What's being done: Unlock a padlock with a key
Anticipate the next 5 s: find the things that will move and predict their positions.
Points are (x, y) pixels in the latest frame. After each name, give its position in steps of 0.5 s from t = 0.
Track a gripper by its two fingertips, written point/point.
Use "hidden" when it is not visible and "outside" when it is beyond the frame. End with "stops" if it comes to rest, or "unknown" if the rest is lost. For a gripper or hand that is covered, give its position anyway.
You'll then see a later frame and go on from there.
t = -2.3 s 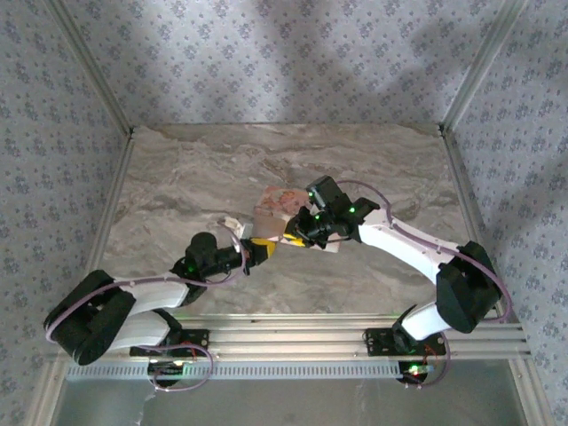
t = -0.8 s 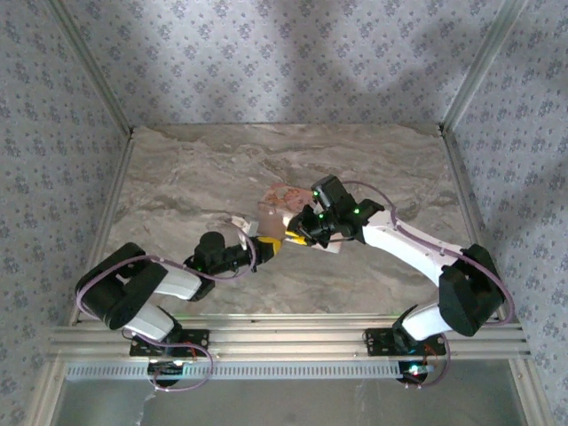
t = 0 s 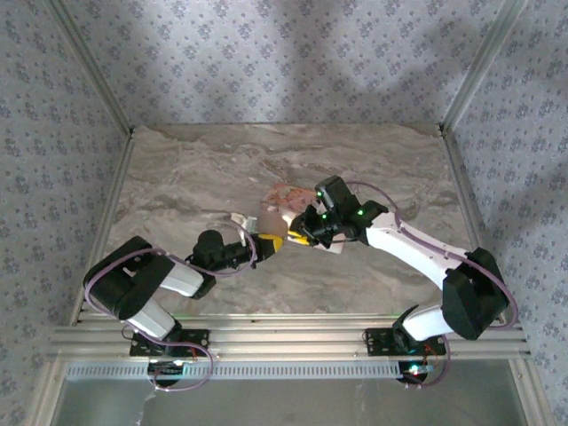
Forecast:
small silver key: (285, 239) (286, 239) (286, 239) (286, 238) (286, 238) (287, 237) (288, 240) (289, 242) (289, 244) (289, 248) (290, 257)
robot's left gripper: (281, 239)/(281, 239) (283, 240)/(283, 240) (283, 240)/(284, 240) (284, 240)/(284, 240) (283, 238)/(283, 238) (284, 238)/(284, 238) (286, 240)/(286, 240) (288, 243)/(288, 243) (288, 242)/(288, 242) (288, 244)/(288, 244) (289, 260)/(289, 260)
robot's right gripper: (292, 233)/(295, 236) (293, 233)/(296, 236) (293, 233)/(296, 236) (293, 232)/(296, 235) (292, 232)/(295, 235) (292, 231)/(295, 234) (292, 232)/(296, 235) (294, 235)/(298, 238) (293, 236)/(296, 239) (291, 240)/(295, 242) (291, 253)/(297, 255)

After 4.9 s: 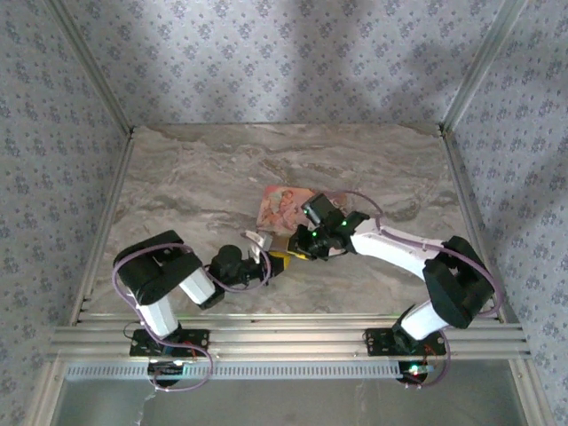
robot's left gripper: (289, 258)/(289, 258) (289, 262)/(289, 262) (290, 265)/(290, 265) (292, 266)/(292, 266) (291, 267)/(291, 267) (288, 268)/(288, 269) (285, 267)/(285, 267) (285, 266)/(285, 266) (286, 266)/(286, 267) (285, 267)/(286, 267) (261, 251)/(270, 256)
robot's right gripper: (291, 251)/(295, 253) (287, 254)/(302, 260) (292, 250)/(305, 258) (294, 253)/(299, 256) (295, 255)/(298, 257) (290, 255)/(299, 261) (293, 254)/(308, 263) (290, 258)/(303, 265) (290, 256)/(298, 260) (292, 255)/(292, 255) (296, 254)/(296, 255)

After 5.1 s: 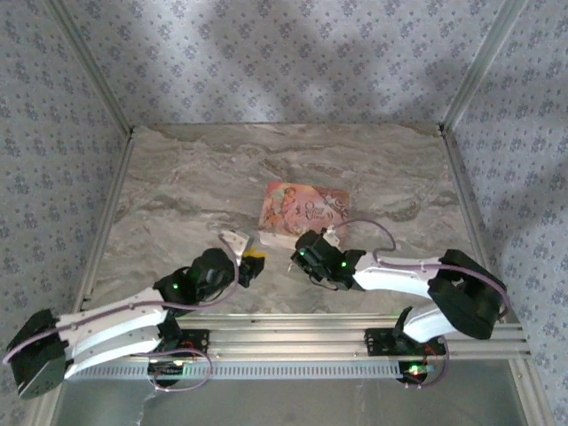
pink illustrated box: (304, 217) (321, 213) (325, 208) stops
small silver key: (290, 267) (319, 256) (329, 248) (338, 239) (347, 235) (277, 240) (262, 243) (251, 245) stops
robot's left gripper: (254, 249)/(263, 254) (241, 257)/(250, 262) (241, 259)/(250, 264) (241, 259)/(250, 263) (222, 244)/(250, 256) (190, 246)/(223, 249) (183, 254)/(215, 253) (173, 224)/(206, 221) (153, 210)/(186, 207) (153, 206)/(183, 202) (156, 191)/(186, 187)
robot's right gripper: (300, 255)/(300, 255) (329, 247)/(329, 247) (339, 241)/(339, 241) (349, 230)/(349, 230) (356, 223)/(356, 224) (283, 235)/(283, 235) (241, 234)/(257, 233) (284, 186)/(314, 183) (370, 213)/(404, 218) (390, 208)/(424, 215) (391, 195)/(423, 199)

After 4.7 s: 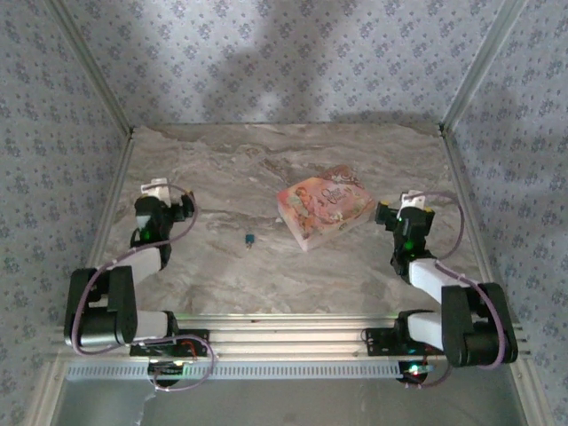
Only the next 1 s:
robot's left gripper: (154, 196)/(185, 192) (162, 208)/(191, 206) (165, 208)/(194, 206)

